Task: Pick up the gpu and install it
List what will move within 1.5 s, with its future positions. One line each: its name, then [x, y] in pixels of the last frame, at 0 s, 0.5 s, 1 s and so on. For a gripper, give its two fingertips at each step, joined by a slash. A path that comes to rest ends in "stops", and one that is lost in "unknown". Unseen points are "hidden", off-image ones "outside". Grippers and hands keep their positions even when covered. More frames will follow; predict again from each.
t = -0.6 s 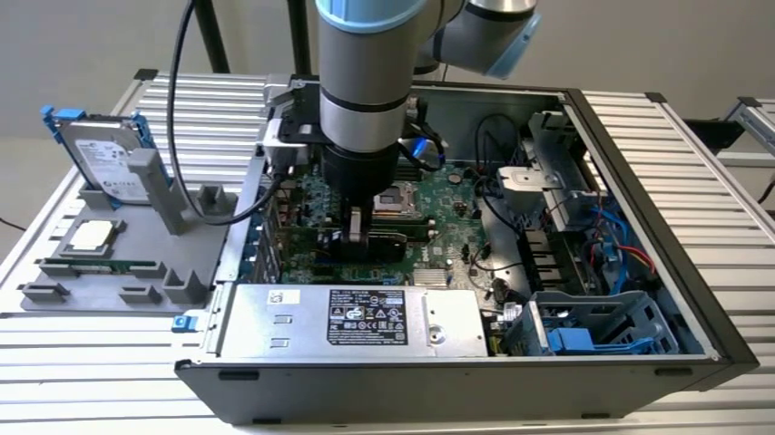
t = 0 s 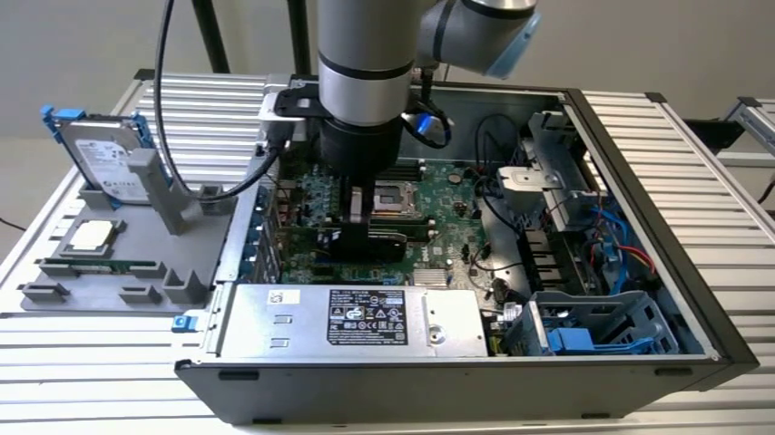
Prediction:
gripper: [355, 203]/[353, 258] [354, 232]/[354, 232] stops

